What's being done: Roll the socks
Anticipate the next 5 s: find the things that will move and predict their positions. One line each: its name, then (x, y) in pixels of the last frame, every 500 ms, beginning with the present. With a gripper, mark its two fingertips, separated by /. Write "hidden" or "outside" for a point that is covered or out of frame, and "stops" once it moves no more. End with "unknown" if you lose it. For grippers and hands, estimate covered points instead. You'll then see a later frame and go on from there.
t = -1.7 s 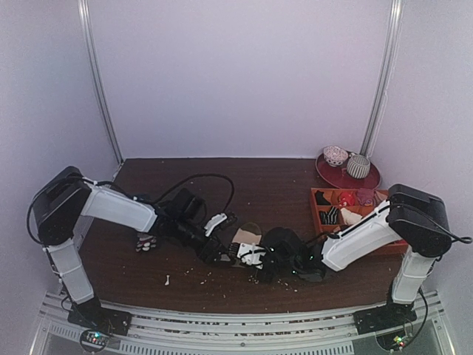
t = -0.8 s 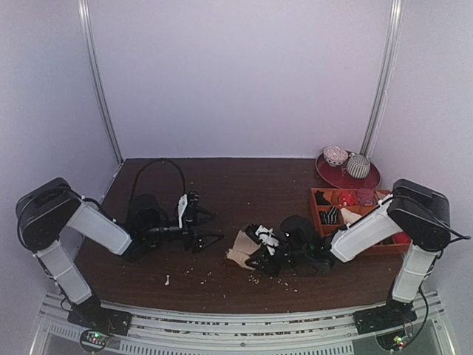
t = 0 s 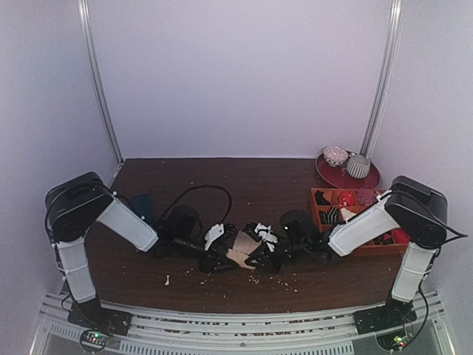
beige sock with olive cuff: (245, 248) (245, 248) (249, 244) (251, 241) (252, 240) (252, 240) (252, 240) (251, 242) (251, 242) stops
left gripper: (239, 266)/(235, 249) (238, 264)/(235, 252) (243, 257)/(242, 254) (242, 255)/(242, 252) (242, 254)/(242, 251) (242, 254)/(242, 251) (242, 254)/(242, 251) (242, 254)/(242, 251) (242, 256)/(242, 253) (238, 258)/(234, 239) (243, 263)/(240, 239)
right gripper: (245, 262)/(250, 256) (245, 262)/(250, 256) (248, 262)/(253, 253) (253, 275)/(255, 264) (253, 278)/(255, 267) (251, 276)/(253, 264) (251, 273)/(253, 261) (256, 267)/(257, 256) (250, 260)/(254, 254) (251, 257)/(256, 251) (252, 256)/(256, 251)

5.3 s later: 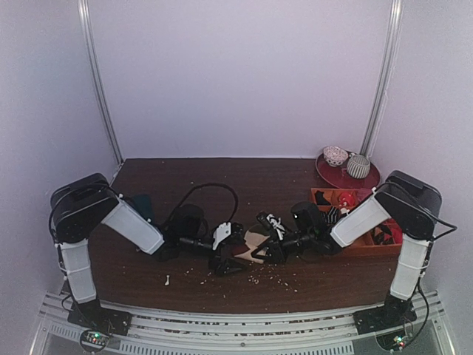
beige sock with olive cuff: (251, 246) (253, 246) (256, 246) (260, 246) (259, 248) (259, 248) (261, 251) (264, 253) stops
left gripper: (247, 267)/(245, 243) (250, 260)/(248, 247) (251, 255)/(251, 248) (256, 255)/(255, 252) (256, 257)/(255, 254) (255, 260)/(254, 251) (250, 261)/(248, 241) (249, 259)/(245, 235) (258, 260)/(253, 239) (262, 258)/(258, 245) (263, 252)/(262, 249)
right gripper: (251, 255)/(256, 251) (252, 255)/(256, 251) (258, 255)/(263, 247) (271, 257)/(276, 243) (269, 265)/(271, 253) (261, 262)/(266, 254) (260, 261)/(265, 255) (264, 262)/(269, 257) (265, 261)/(269, 257) stops

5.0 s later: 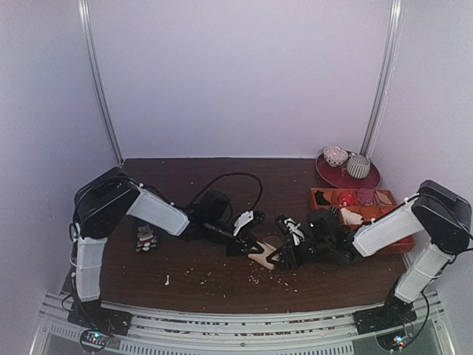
beige sock with olive cuff: (265, 253) (266, 253) (259, 252) (253, 252) (249, 252) stops
left gripper: (263, 252)/(262, 249) (261, 253)/(260, 250) (256, 253)/(255, 250) (251, 252)/(250, 249) (245, 253)/(244, 250) (245, 252)/(244, 249) (245, 252)/(244, 249) (244, 253)/(243, 250) (240, 255)/(238, 244) (235, 257)/(233, 233) (243, 259)/(244, 242)
right gripper: (267, 260)/(271, 254) (279, 246)/(283, 238) (267, 244)/(272, 237) (258, 243)/(263, 236) (265, 245)/(272, 230) (260, 265)/(265, 252) (256, 267)/(259, 255) (251, 264)/(256, 256) (249, 260)/(254, 255) (250, 257)/(254, 252) (252, 256)/(255, 251)

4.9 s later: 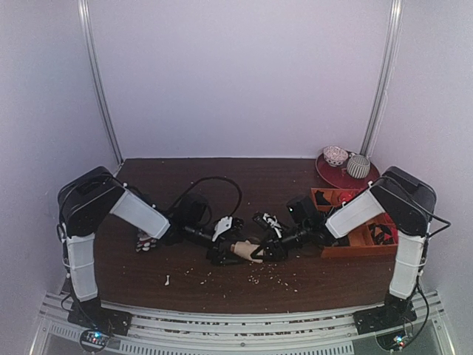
left gripper: (241, 261)/(243, 240) (247, 253)/(246, 248) (254, 250)/(253, 247) (253, 249)/(253, 246) (253, 247)/(252, 244) (250, 245)/(249, 241) stops
right gripper: (251, 256)/(255, 251) (253, 255)/(256, 251) (261, 255)/(265, 249) (263, 254)/(270, 245) (259, 254)/(263, 248) (255, 254)/(259, 248) (255, 253)/(258, 248) (256, 252)/(259, 247) (256, 249)/(259, 245) (253, 247)/(256, 242) (250, 250)/(253, 245)

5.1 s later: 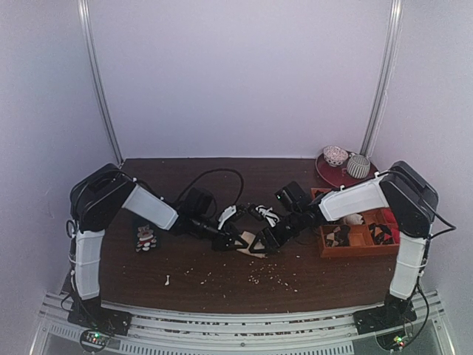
beige sock with olive cuff: (251, 245) (252, 244) (275, 222) (347, 201) (367, 213) (364, 225) (350, 230) (321, 229) hidden hidden hidden
orange divided sock tray: (358, 222) (358, 222) (358, 222) (358, 222) (358, 222) (358, 222) (353, 222) (335, 220) stops
left gripper: (248, 246)/(247, 243) (248, 246)/(246, 243) (237, 231)/(236, 227) (228, 208)/(226, 205) (226, 198)/(224, 194) (224, 191)/(223, 188) (220, 188)/(218, 185) (215, 189)/(214, 186) (215, 192)/(213, 189) (215, 195)/(214, 192) (213, 196)/(211, 193)
right gripper: (249, 251)/(252, 246) (253, 248)/(255, 243) (275, 224)/(279, 219) (345, 204)/(348, 199) (364, 218)/(367, 213) (358, 231)/(360, 225) (343, 239)/(345, 234) (314, 237)/(316, 232) (323, 233)/(326, 228) (333, 230)/(338, 227) (326, 240)/(333, 237)

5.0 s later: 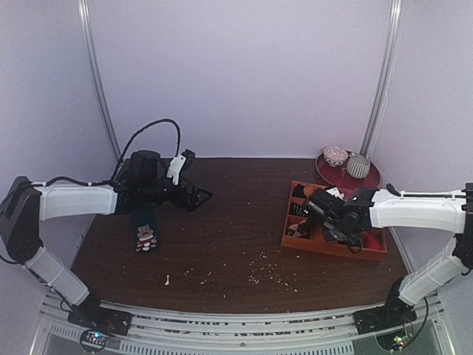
orange divided sock tray: (334, 220) (334, 220) (333, 220) (329, 219) (324, 217) (324, 217) (323, 216) (320, 215) (314, 214) stops
right gripper: (326, 240)/(333, 237) (329, 239)/(336, 237) (325, 243)/(332, 241) (318, 242)/(325, 241) (311, 236)/(319, 235) (321, 232)/(328, 230) (320, 232)/(328, 231) (310, 234)/(318, 234) (304, 231)/(313, 231) (300, 227)/(309, 226) (299, 223)/(307, 222)

